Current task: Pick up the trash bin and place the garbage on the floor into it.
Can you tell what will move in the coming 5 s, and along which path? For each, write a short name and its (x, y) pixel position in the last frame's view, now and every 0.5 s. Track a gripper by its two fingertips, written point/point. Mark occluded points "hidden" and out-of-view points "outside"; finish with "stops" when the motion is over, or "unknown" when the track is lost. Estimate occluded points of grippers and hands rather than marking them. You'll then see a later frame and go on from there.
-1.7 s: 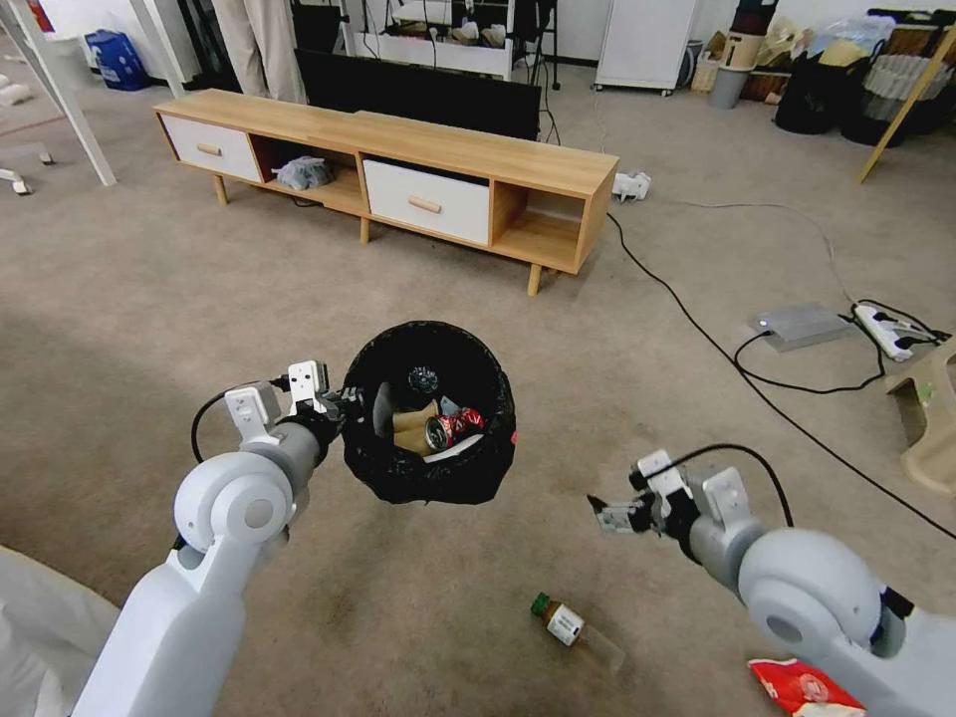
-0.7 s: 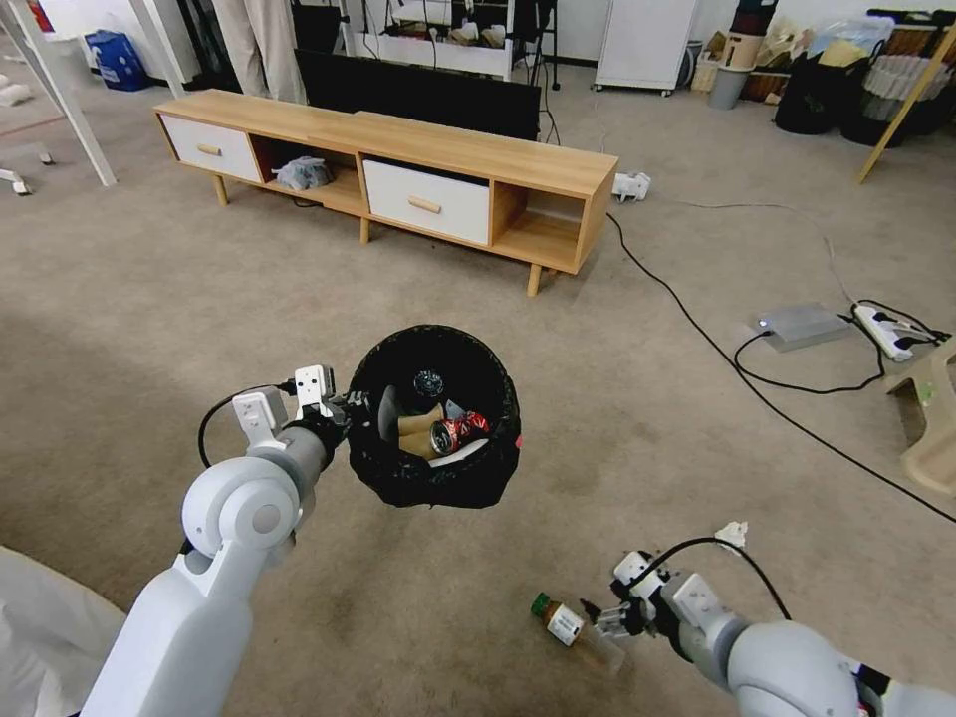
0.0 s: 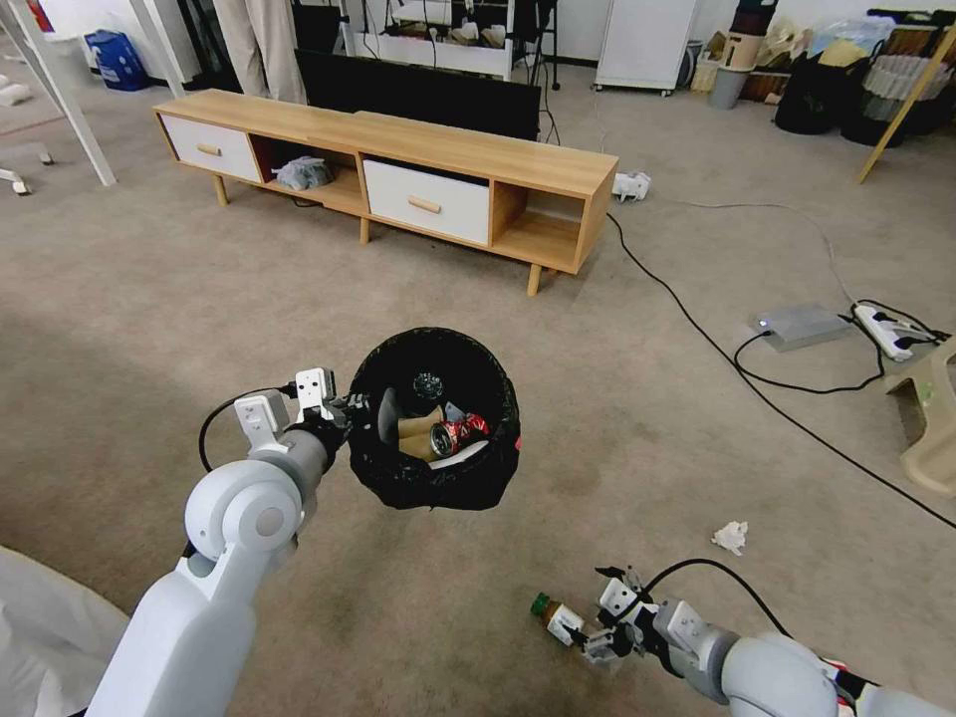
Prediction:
plastic bottle with green cap: (578, 632) (578, 632) (578, 632) (578, 632) (578, 632) (578, 632) (578, 632) (578, 633) (576, 625) (569, 599) (579, 510)
robot's right gripper: (599, 572)/(566, 628) (600, 594)/(569, 650) (583, 590)/(553, 643) (564, 600)/(533, 650) (575, 608)/(543, 657) (586, 610)/(552, 657) (590, 619)/(557, 666) (596, 617)/(564, 659) (583, 619)/(569, 636) (572, 602)/(562, 614) (584, 497)/(573, 505)

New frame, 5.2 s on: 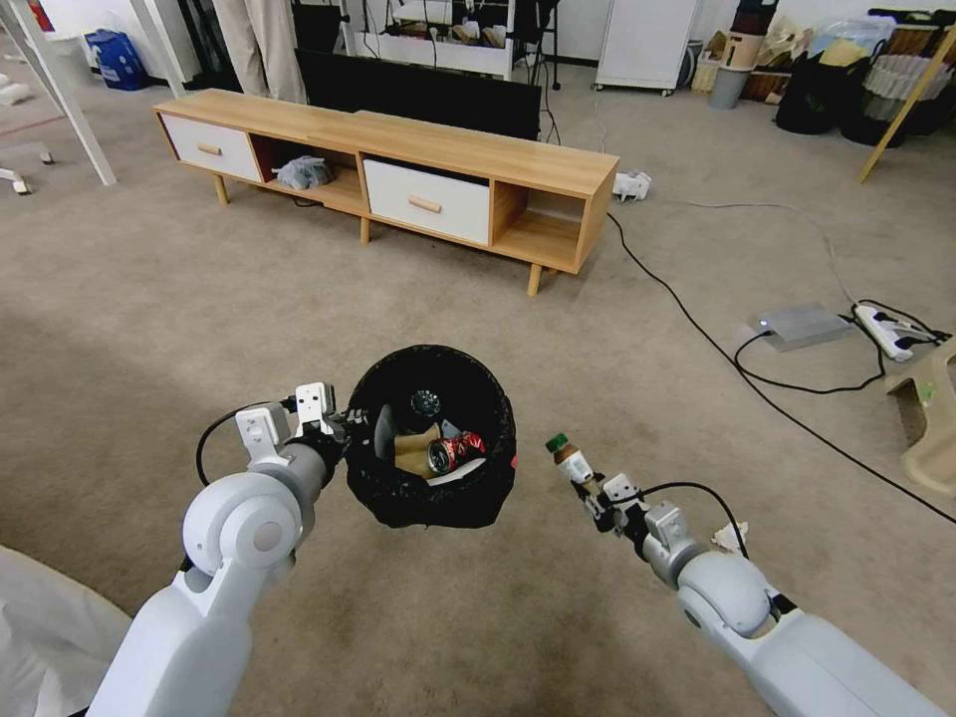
trash bin with black liner: (432, 438) (428, 441) (434, 448) (456, 464) (488, 485) (510, 494) (515, 496) (513, 495) (509, 493) (502, 492) (492, 479)
plastic bottle with green cap: (584, 475) (585, 417) (569, 373) (545, 361) (522, 372) (516, 391) (517, 411) (513, 437) (505, 465) (499, 470) (487, 458)
robot's left gripper: (366, 406)/(367, 406) (362, 409)/(363, 409) (365, 413)/(366, 413) (393, 425)/(393, 425) (429, 445)/(430, 445) (453, 450)/(453, 450) (462, 449)/(462, 449) (454, 447)/(455, 447) (451, 447)/(451, 446) (446, 446)/(446, 446) (434, 438)/(434, 438)
robot's right gripper: (588, 476)/(575, 484) (590, 422)/(576, 429) (584, 365)/(568, 374) (537, 357)/(522, 370) (517, 361)/(503, 378) (506, 380)/(494, 399) (512, 404)/(500, 421) (518, 413)/(507, 429) (537, 411)/(507, 453) (545, 414)/(507, 469) (567, 355)/(519, 409)

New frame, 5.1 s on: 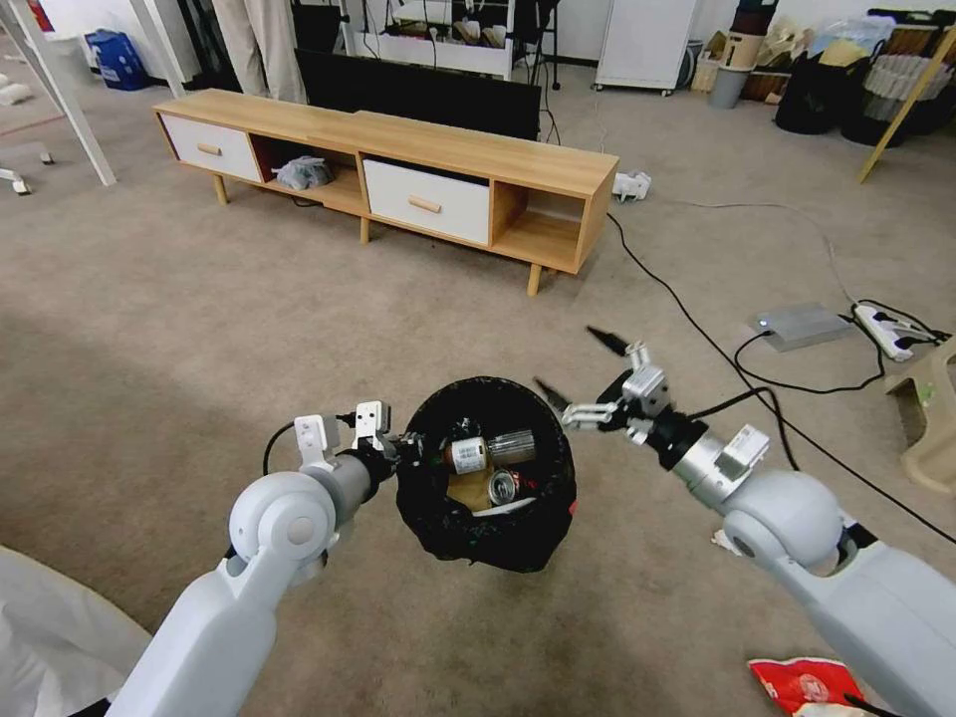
trash bin with black liner: (485, 474) (483, 473) (481, 472) (477, 472) (465, 462) (454, 451) (449, 448) (444, 445) stops
plastic bottle with green cap: (482, 453) (479, 452) (476, 451) (473, 450) (462, 442) (449, 432) (443, 430) (438, 427) stops
robot's left gripper: (428, 433)/(428, 433) (420, 431)/(421, 431) (418, 430)/(418, 430) (415, 430)/(416, 429) (407, 423)/(408, 423) (384, 411)/(385, 411) (380, 410)/(380, 410) stops
robot's right gripper: (586, 335)/(534, 386) (660, 326)/(595, 354) (687, 368)/(621, 384) (683, 405)/(620, 420) (714, 438)/(653, 461) (734, 466)/(676, 495) (757, 474)/(702, 508) (770, 501)/(718, 539) (789, 553)/(739, 591) (793, 579)/(744, 619) (787, 585)/(740, 626)

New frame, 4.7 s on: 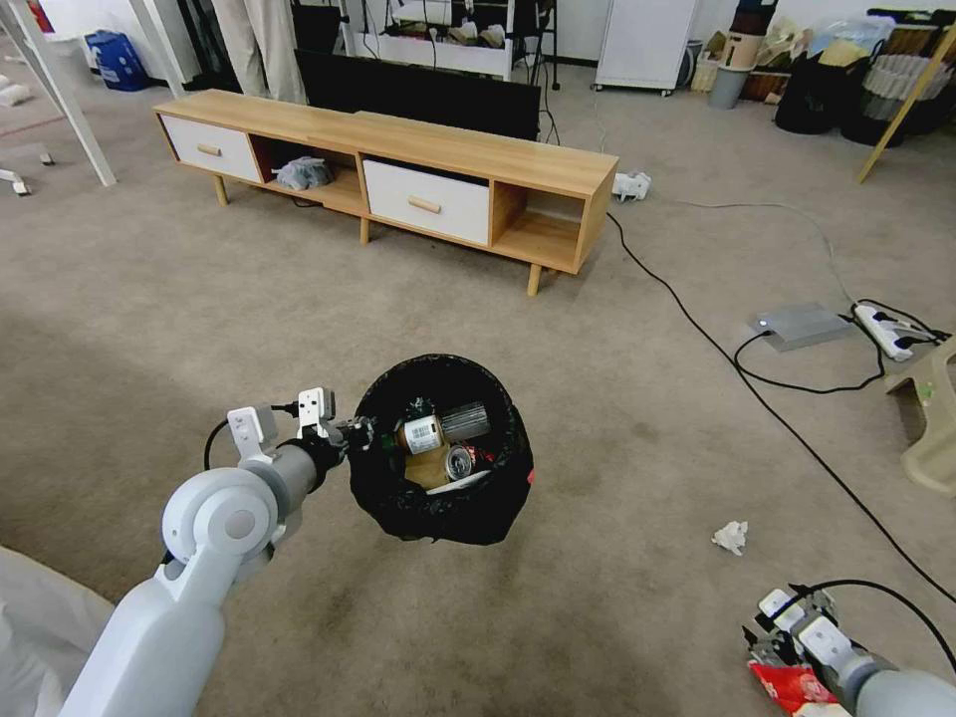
robot's right gripper: (793, 587)/(745, 628) (786, 588)/(740, 630) (790, 606)/(744, 649) (792, 635)/(747, 679) (797, 657)/(752, 702) (799, 663)/(753, 706) (798, 671)/(750, 712) (802, 670)/(751, 707) (806, 670)/(753, 704) (818, 673)/(763, 705) (823, 673)/(769, 704)

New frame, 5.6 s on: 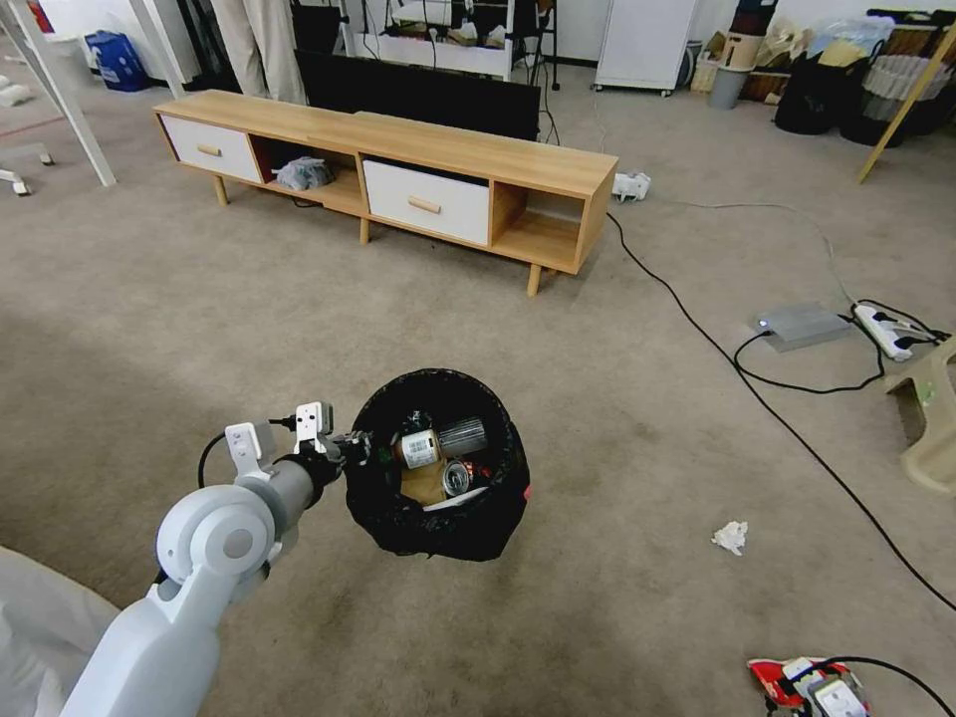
trash bin with black liner: (436, 465) (435, 468) (436, 468) (436, 466) (437, 468) (440, 470) (447, 471) (458, 474) (473, 477) (487, 479) (505, 475)
plastic bottle with green cap: (435, 445) (432, 448) (433, 448) (433, 447) (436, 449) (437, 451) (443, 452) (453, 454) (467, 456) (481, 459) (497, 456)
red and white snack bag: (808, 693) (810, 692) (818, 688) (814, 684) (776, 640) (726, 560) (691, 464) (651, 403) (605, 368) (559, 333) (535, 388)
robot's left gripper: (374, 428)/(375, 428) (371, 432)/(372, 432) (372, 431)/(372, 431) (372, 430)/(373, 430) (374, 432)/(375, 432) (377, 434)/(377, 434) (384, 433)/(385, 433) (393, 439)/(394, 438) (410, 443)/(410, 442) (426, 442)/(427, 442) (442, 438)/(442, 437)
robot's right gripper: (824, 669)/(769, 698) (823, 670)/(772, 697) (804, 669)/(782, 681) (783, 666)/(783, 666) (759, 634)/(759, 634) (706, 533)/(706, 533) (677, 441)/(677, 441) (658, 350)/(657, 351) (609, 300)/(608, 300) (568, 334)/(568, 334) (545, 388)/(545, 388)

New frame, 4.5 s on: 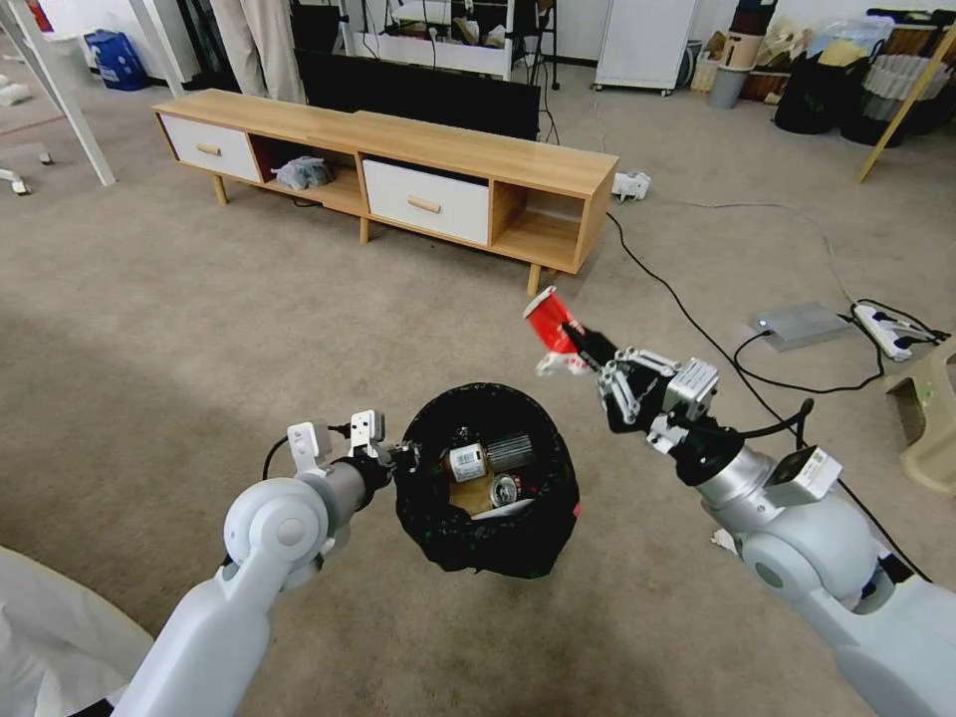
trash bin with black liner: (487, 479) (505, 475) (520, 474) (519, 475) (517, 476) (509, 474) (497, 471) (485, 467) (481, 465) stops
plastic bottle with green cap: (481, 459) (497, 456) (511, 454) (509, 454) (507, 454) (498, 453) (485, 451) (473, 447) (469, 446) stops
red and white snack bag: (559, 333) (535, 388) (530, 435) (525, 450) (520, 465) (513, 468) (503, 465) (492, 461) (488, 459) (480, 457) (469, 454)
robot's left gripper: (426, 442)/(427, 442) (442, 438)/(442, 437) (458, 436)/(458, 436) (456, 437)/(457, 437) (454, 436)/(454, 436) (449, 438)/(449, 438) (433, 436)/(433, 436) (420, 433)/(420, 433) (415, 431)/(416, 431) stops
robot's right gripper: (568, 334)/(568, 334) (545, 388)/(545, 388) (538, 430)/(538, 430) (538, 427)/(536, 430) (555, 397)/(526, 439) (581, 360)/(531, 421) (629, 284)/(566, 336) (661, 317)/(598, 348) (660, 369)/(600, 387) (672, 426)/(615, 432) (707, 468)/(649, 461)

